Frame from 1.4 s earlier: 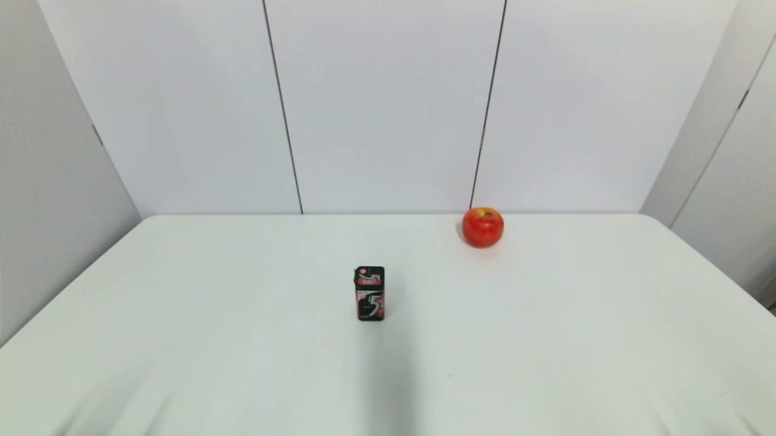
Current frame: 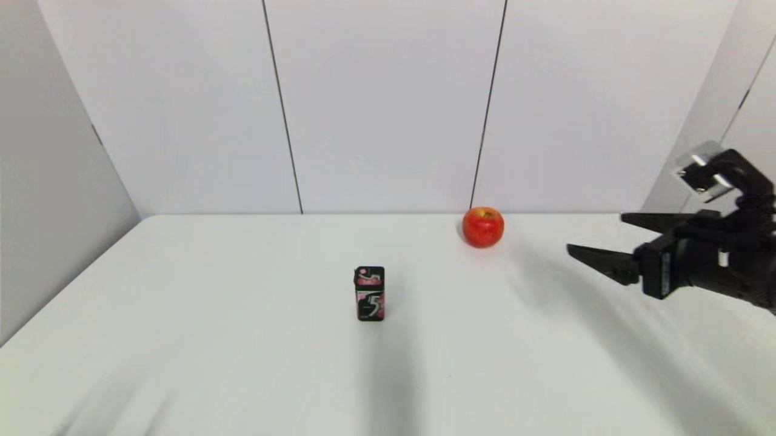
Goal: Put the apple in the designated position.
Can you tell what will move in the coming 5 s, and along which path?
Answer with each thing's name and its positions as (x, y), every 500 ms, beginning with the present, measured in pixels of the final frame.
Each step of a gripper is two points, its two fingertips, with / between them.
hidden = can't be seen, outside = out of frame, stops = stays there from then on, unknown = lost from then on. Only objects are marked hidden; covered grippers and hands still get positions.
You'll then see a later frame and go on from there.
red apple: (483, 226) (483, 226) (483, 226) (483, 226) (482, 226) (479, 226) (483, 225) (489, 211) (445, 223) (417, 301) (386, 327)
robot's right gripper: (587, 259)/(644, 230) (500, 263)/(533, 231) (488, 240)/(529, 221) (475, 244)/(513, 227) (462, 236)/(499, 220) (459, 234)/(486, 222) (468, 236)/(496, 225) (469, 214)/(497, 201) (425, 233)/(438, 206) (395, 339)/(404, 282) (359, 365)/(378, 312)

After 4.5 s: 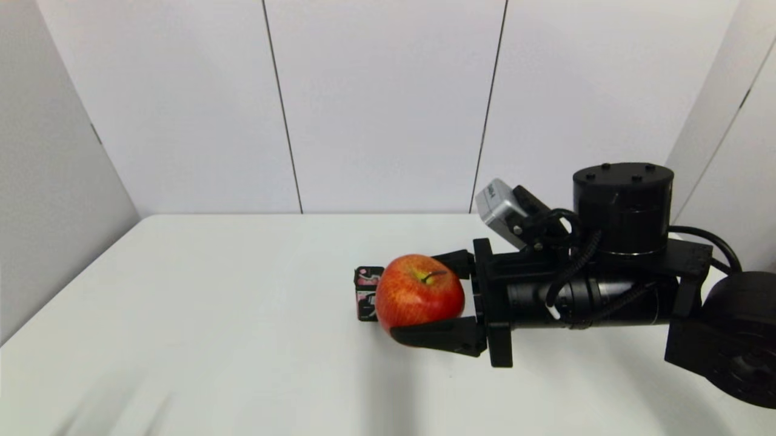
red apple: (420, 299) (386, 326) (378, 343) (366, 349) (318, 378) (323, 374) (326, 372) (318, 380) (323, 380) (332, 373) (327, 380)
robot's right gripper: (397, 334)/(405, 278) (360, 362)/(379, 310) (356, 376)/(375, 326) (352, 379)/(374, 320) (364, 384)/(387, 318) (443, 345)/(466, 296) (515, 298)/(545, 267) (610, 265)/(670, 243) (771, 266)/outside outside outside

